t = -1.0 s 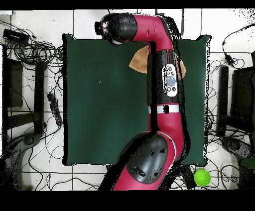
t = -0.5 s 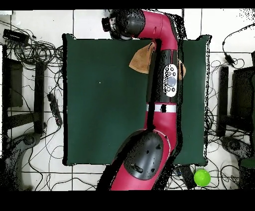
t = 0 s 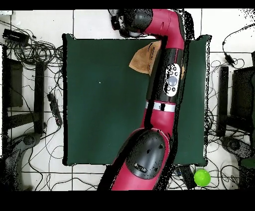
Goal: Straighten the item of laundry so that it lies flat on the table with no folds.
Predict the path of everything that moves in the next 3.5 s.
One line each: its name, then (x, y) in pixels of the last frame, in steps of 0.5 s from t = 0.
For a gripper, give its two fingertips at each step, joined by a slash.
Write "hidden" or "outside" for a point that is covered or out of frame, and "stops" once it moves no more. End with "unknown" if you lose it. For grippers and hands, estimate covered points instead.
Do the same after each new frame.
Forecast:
gripper: (122, 22)/(130, 21) (126, 22)/(134, 20) (131, 20)/(140, 19) (133, 18)/(142, 16) (134, 14)/(143, 12) (135, 12)/(145, 10) (137, 14)/(146, 12) (139, 16)/(148, 13)

